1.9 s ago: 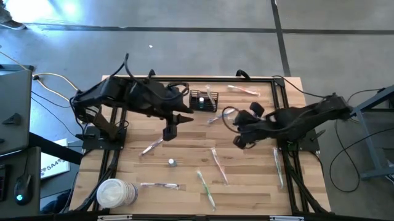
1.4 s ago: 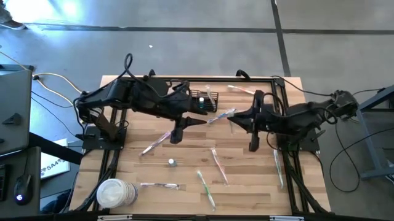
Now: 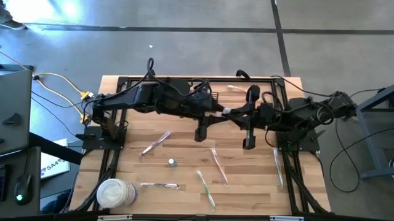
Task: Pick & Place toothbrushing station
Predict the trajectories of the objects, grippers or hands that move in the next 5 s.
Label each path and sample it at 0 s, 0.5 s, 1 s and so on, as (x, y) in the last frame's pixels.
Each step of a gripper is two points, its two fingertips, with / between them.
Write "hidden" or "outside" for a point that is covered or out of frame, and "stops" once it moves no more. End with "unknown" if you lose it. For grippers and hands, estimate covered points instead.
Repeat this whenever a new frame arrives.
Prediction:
wrapped white toothbrush: (224, 116) (223, 115) (221, 114) (208, 102) (185, 62) (191, 65) (192, 70) (191, 75) (192, 80) (191, 84) (192, 86)
robot's left gripper: (229, 111)/(229, 119) (229, 112)/(229, 118) (228, 115)/(228, 117) (213, 97)/(213, 99) (182, 54)/(183, 56) (196, 65)/(197, 66) (196, 69)/(196, 70) (194, 74)/(194, 75) (195, 79)/(195, 80) (194, 83)/(194, 84) (195, 84)/(195, 85)
robot's right gripper: (223, 112)/(223, 112) (221, 112)/(221, 112) (221, 115)/(221, 112) (232, 112)/(237, 97) (241, 107)/(247, 93) (240, 108)/(247, 93) (240, 104)/(247, 90) (238, 96)/(246, 83) (237, 93)/(245, 80) (237, 91)/(245, 78) (234, 88)/(241, 75)

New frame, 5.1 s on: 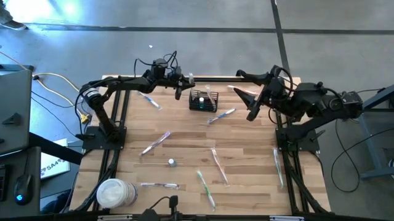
robot's left gripper: (195, 85)/(195, 86) (195, 86)/(195, 87) (195, 84)/(195, 87) (194, 85)/(195, 87) (194, 82)/(195, 87) (193, 72)/(195, 79) (186, 61)/(188, 69) (180, 68)/(180, 76) (185, 88)/(183, 94) (188, 102)/(184, 109) (186, 107)/(181, 113)
robot's right gripper: (234, 88)/(241, 75) (233, 84)/(240, 71) (232, 85)/(238, 72) (232, 85)/(238, 72) (232, 85)/(238, 72) (232, 85)/(238, 72) (236, 94)/(241, 81) (256, 144)/(254, 137) (271, 162)/(279, 155) (271, 167)/(281, 160) (275, 170)/(287, 167)

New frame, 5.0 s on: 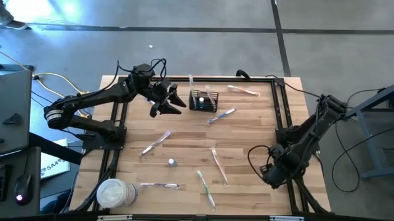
wrapped pale green toothbrush: (278, 167) (278, 167) (278, 167) (278, 167) (275, 167) (269, 166) (252, 156) (240, 125) (230, 95) (223, 81) (220, 76)
robot's left gripper: (186, 107)/(181, 113) (185, 109)/(181, 115) (185, 109)/(181, 115) (185, 109)/(180, 115) (184, 110)/(180, 116) (184, 110)/(180, 116) (183, 112)/(179, 118) (180, 117)/(175, 122) (180, 117)/(175, 122) (181, 115)/(177, 120) (186, 106)/(183, 112)
robot's right gripper: (275, 170)/(287, 167) (273, 166)/(283, 163) (272, 167)/(282, 163) (270, 166)/(279, 163) (271, 166)/(273, 165) (265, 163)/(266, 163) (250, 153)/(251, 153) (236, 121)/(236, 120) (231, 94)/(231, 93) (223, 72)/(223, 71) (219, 74)/(219, 74)

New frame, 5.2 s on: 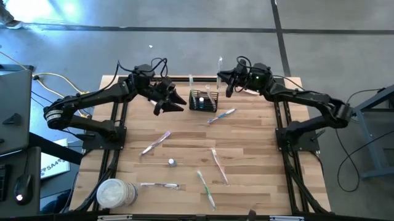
wrapped pale green toothbrush: (219, 74) (215, 79) (212, 83) (211, 86) (211, 88) stops
robot's left gripper: (187, 104)/(184, 110) (189, 94)/(187, 102) (190, 93)/(188, 101) (190, 94)/(188, 102) (190, 94)/(188, 102) (190, 94)/(188, 102) (190, 94)/(188, 102) (189, 95)/(187, 103) (180, 93)/(176, 103) (177, 89)/(171, 101) (168, 124)/(162, 134)
robot's right gripper: (217, 74)/(217, 73) (214, 76)/(214, 75) (210, 82)/(210, 82) (209, 86)/(209, 86) (209, 88)/(209, 88) (210, 90)/(210, 90) (210, 90)/(213, 86) (216, 87)/(221, 80) (225, 82)/(230, 75) (230, 92)/(231, 84) (227, 104)/(228, 97)

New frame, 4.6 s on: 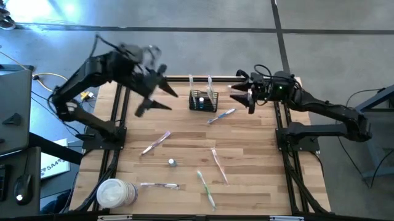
robot's left gripper: (178, 97)/(172, 109) (167, 129)/(160, 139) (158, 150)/(151, 160) (158, 148)/(153, 158) (171, 149)/(170, 159) (166, 149)/(168, 159) (173, 154)/(174, 163) (171, 157)/(172, 166) (171, 157)/(173, 166) (172, 157)/(173, 166) (172, 160)/(172, 164)
robot's right gripper: (229, 96)/(231, 88) (227, 107)/(227, 99) (226, 120)/(226, 113) (227, 129)/(226, 121) (233, 145)/(230, 137) (236, 150)/(231, 141) stops

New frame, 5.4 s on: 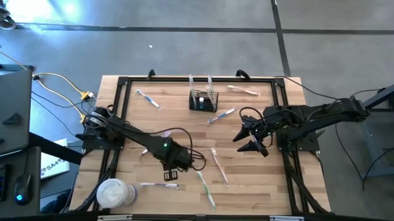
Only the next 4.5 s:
small teal toothpaste tube: hidden hidden (202, 110) (202, 105) (201, 100) (202, 99) (207, 116) (219, 133) (224, 139) (224, 142)
robot's left gripper: (171, 159)/(171, 163) (189, 129)/(191, 132) (199, 108)/(202, 109) (201, 96)/(204, 97) (198, 92)/(201, 93) (198, 91)/(202, 92) (202, 108)/(205, 110) (216, 130)/(217, 135) (219, 135)/(220, 139) (220, 137)/(220, 141)
robot's right gripper: (237, 150)/(233, 141) (240, 152)/(236, 144) (242, 155)/(238, 145) (242, 155)/(238, 146) (243, 156)/(239, 146) (242, 155)/(239, 145) (242, 154)/(239, 145) (237, 151)/(233, 141) (230, 146)/(229, 136) (221, 149)/(220, 140)

